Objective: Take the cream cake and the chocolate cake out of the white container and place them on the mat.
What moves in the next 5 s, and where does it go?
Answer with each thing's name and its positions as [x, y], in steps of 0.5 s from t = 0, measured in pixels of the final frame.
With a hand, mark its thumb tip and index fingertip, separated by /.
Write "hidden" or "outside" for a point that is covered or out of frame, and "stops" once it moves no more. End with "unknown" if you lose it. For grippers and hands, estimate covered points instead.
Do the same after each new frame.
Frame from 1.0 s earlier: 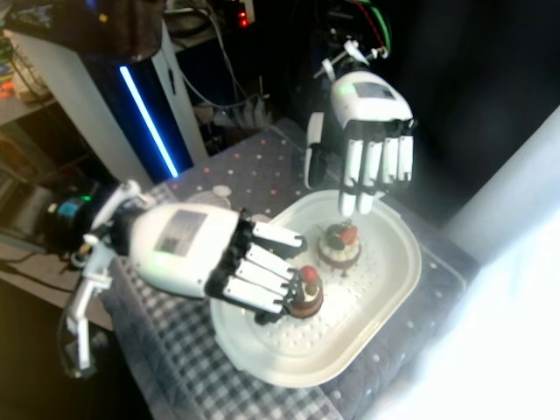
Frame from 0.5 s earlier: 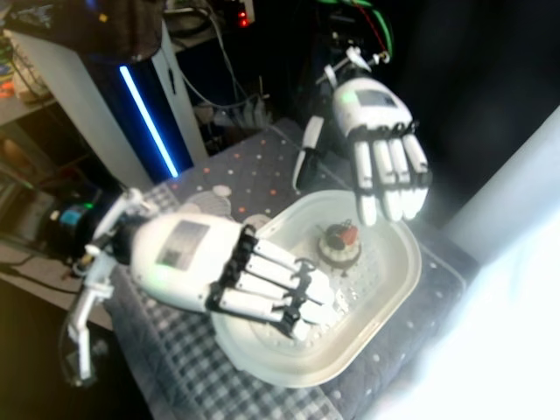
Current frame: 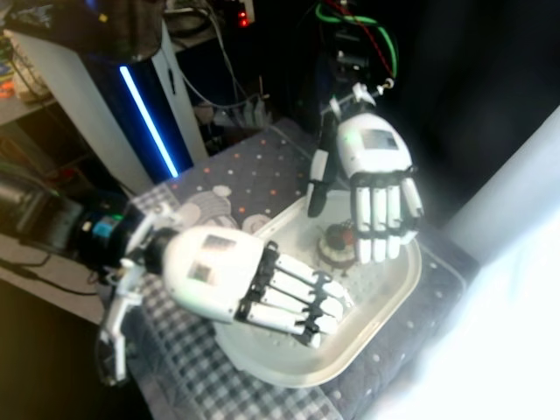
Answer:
cream cake with strawberry: [339, 248] [339, 248] [339, 248] [339, 246] [336, 238] [329, 208] [309, 185] [285, 163] [268, 155] [261, 168] [260, 167]
left robot hand: [296, 270]/[351, 304] [299, 271]/[348, 303] [300, 276]/[348, 303] [295, 279]/[328, 298] [293, 278]/[317, 296] [274, 245]/[297, 257] [243, 225]/[265, 239] [209, 210]/[230, 226] [187, 197]/[209, 215] [180, 191]/[210, 213] [170, 186]/[215, 213]
right robot hand: [312, 215]/[364, 262] [295, 221]/[345, 275] [322, 231]/[356, 277] [318, 233]/[349, 276] [318, 230]/[346, 261] [312, 207]/[335, 237] [293, 185]/[313, 213] [271, 163]/[288, 189] [255, 152]/[272, 177] [244, 152]/[274, 187] [241, 140]/[287, 180]

